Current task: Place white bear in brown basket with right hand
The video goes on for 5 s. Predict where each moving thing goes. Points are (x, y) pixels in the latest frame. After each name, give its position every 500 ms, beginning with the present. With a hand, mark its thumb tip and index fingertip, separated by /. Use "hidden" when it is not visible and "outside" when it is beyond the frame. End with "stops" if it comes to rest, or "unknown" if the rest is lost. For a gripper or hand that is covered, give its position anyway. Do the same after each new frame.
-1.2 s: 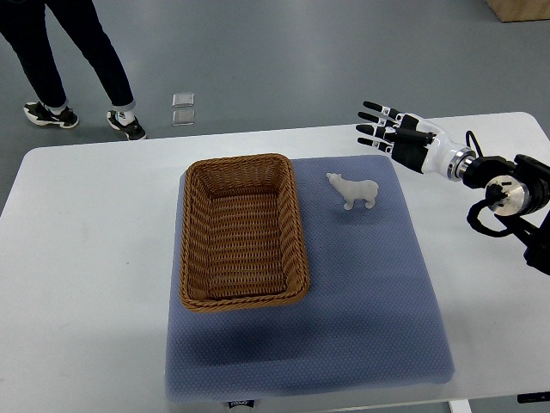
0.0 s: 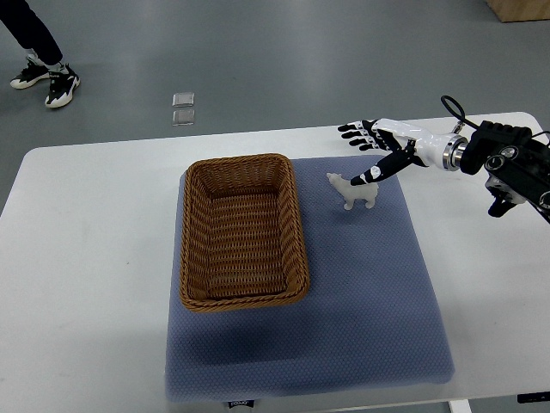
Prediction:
white toy bear: (354, 190) (354, 190) (354, 190) (354, 190) (347, 173) (301, 160) (243, 185) (228, 201) (225, 208) stops
black and white robot hand: (352, 182)/(339, 128) (355, 204)/(331, 154) (355, 208)/(334, 161) (351, 205)/(340, 173) (344, 188)/(338, 158) (300, 177)/(291, 144) (243, 202)/(231, 167) (248, 206)/(225, 153) (274, 192)/(254, 129) (307, 165)/(308, 114) (324, 151)/(333, 112)

